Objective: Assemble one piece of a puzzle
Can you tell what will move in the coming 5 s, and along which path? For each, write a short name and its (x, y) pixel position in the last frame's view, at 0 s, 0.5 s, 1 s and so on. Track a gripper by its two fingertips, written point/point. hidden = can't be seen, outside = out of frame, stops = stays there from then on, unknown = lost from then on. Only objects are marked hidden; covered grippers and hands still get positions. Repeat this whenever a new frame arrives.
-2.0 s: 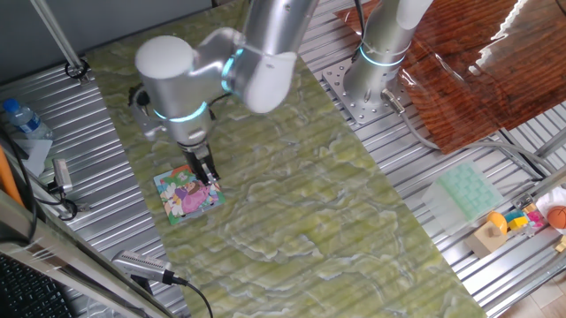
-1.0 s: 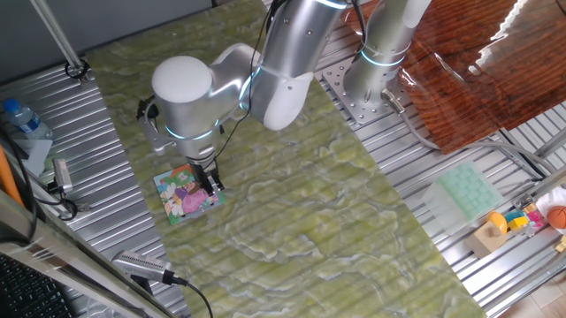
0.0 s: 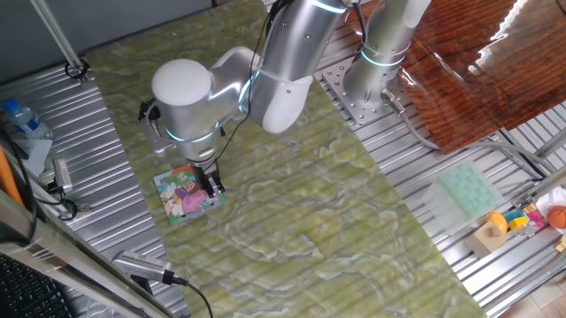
gripper: (211, 192)/(211, 192) (210, 193)/(210, 193) (209, 194)/(209, 194) (207, 195)/(207, 195) (205, 194)/(205, 194) (209, 187)/(209, 187) (211, 183)/(211, 183) (212, 183)/(210, 181) (209, 193)/(199, 179) (218, 196)/(197, 170) (216, 195)/(200, 174)

